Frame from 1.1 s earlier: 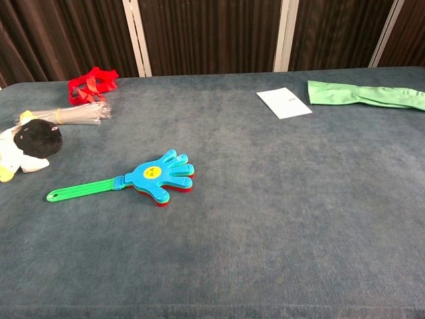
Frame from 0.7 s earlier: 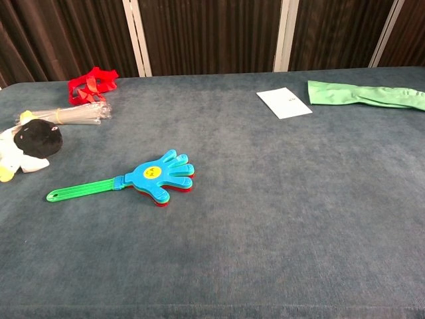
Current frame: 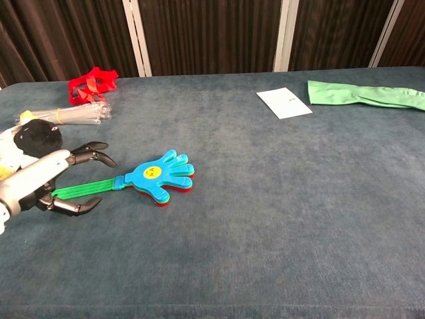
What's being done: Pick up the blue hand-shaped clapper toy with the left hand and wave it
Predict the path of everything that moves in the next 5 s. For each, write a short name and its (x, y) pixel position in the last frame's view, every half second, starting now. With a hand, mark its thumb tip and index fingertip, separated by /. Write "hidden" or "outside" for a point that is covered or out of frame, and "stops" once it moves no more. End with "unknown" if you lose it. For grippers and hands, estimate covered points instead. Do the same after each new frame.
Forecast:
blue hand-shaped clapper toy: (138, 179) (138, 179) (138, 179) (137, 178) (133, 173) (131, 150) (126, 115) (112, 92) hidden (86, 15) (127, 98)
left robot hand: (102, 198)/(116, 166) (108, 194)/(119, 170) (116, 193)/(124, 174) (117, 189)/(122, 175) (113, 183)/(119, 169) (109, 162)/(114, 147) (101, 132)/(106, 114) (79, 101)/(84, 82) (30, 45)/(38, 24) (62, 44)/(67, 18) (90, 115)/(104, 95)

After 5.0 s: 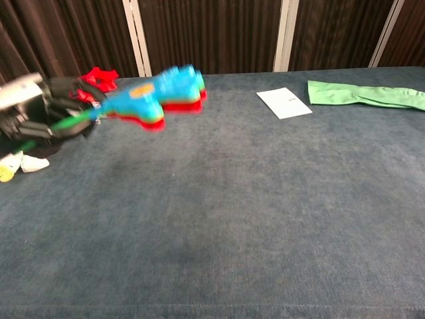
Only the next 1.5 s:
blue hand-shaped clapper toy: (130, 104) (139, 150) (135, 183) (136, 190)
left robot hand: (92, 120)/(106, 100) (111, 161)/(122, 144) (103, 181)/(124, 169) (84, 169)/(108, 118)

